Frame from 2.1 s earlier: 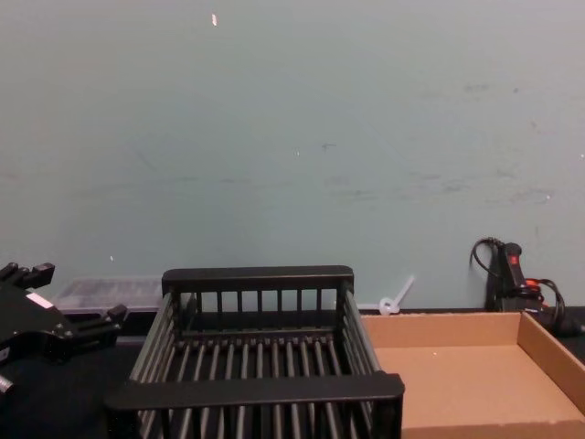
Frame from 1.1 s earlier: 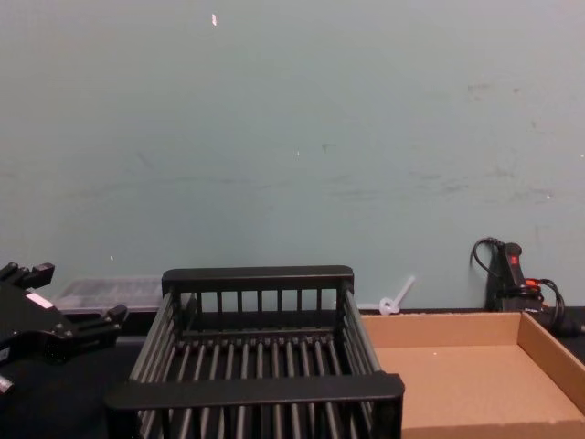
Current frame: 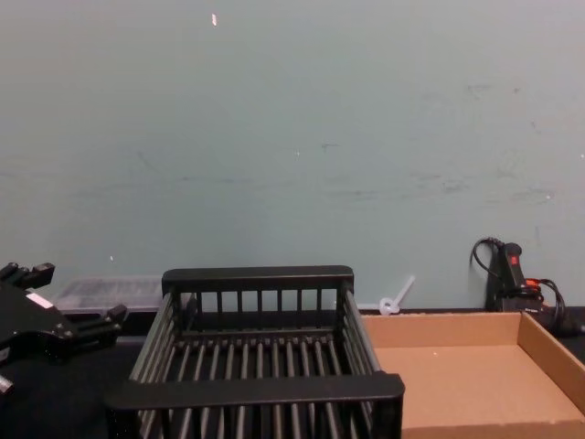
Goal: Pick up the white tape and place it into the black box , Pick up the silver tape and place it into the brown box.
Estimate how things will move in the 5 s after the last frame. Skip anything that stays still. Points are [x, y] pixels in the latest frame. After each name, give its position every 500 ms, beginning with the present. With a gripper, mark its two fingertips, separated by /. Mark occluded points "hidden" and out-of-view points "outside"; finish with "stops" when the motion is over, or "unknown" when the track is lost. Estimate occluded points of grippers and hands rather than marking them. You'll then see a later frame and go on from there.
white tape roll: hidden hidden hidden [570, 376] [512, 330] [423, 300] [349, 294] [329, 294] [322, 294] [315, 324] [301, 372]
right gripper: outside outside outside outside [536, 304]/[544, 295] [447, 273]/[455, 264] [373, 268]/[381, 260] [353, 268]/[361, 260] [346, 268]/[354, 260] [338, 272]/[361, 257] [325, 280]/[372, 252]

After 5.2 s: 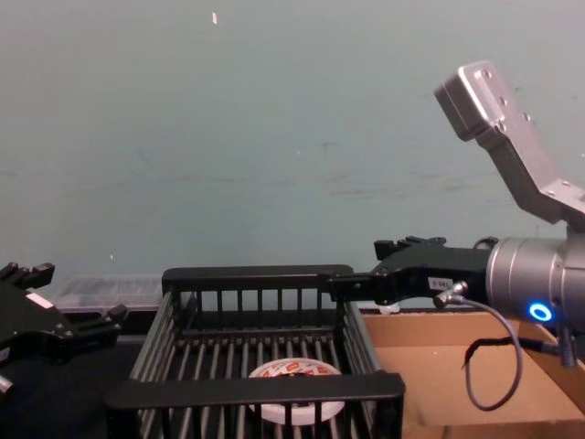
right gripper: [320, 283]/[377, 250] [334, 272]/[391, 241] [404, 283]/[462, 248] [450, 354]/[505, 310] outside outside outside outside outside outside outside

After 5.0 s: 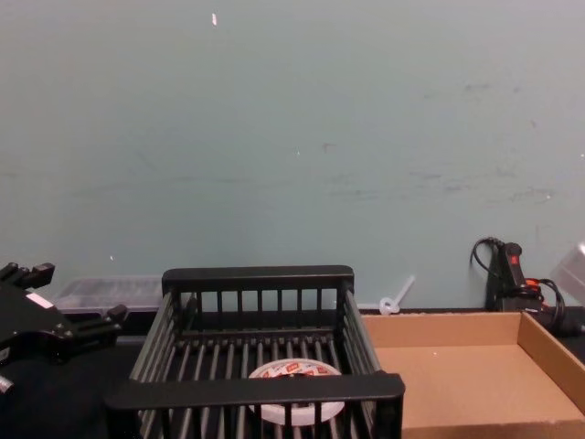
silver tape roll: hidden hidden hidden [583, 437] [535, 393] [486, 348] [487, 348] [494, 390] stops
right gripper: outside outside outside outside outside [489, 332]/[504, 323] [490, 332]/[505, 323] [476, 338]/[514, 318] [468, 342]/[524, 315] [481, 315]/[547, 285] [517, 288]/[579, 260]

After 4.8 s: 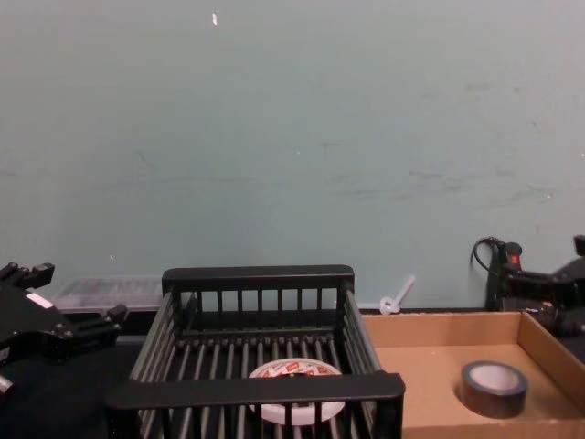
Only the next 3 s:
right gripper: [503, 275]/[577, 244] [539, 308]/[583, 285] [547, 315]/[583, 293] stops

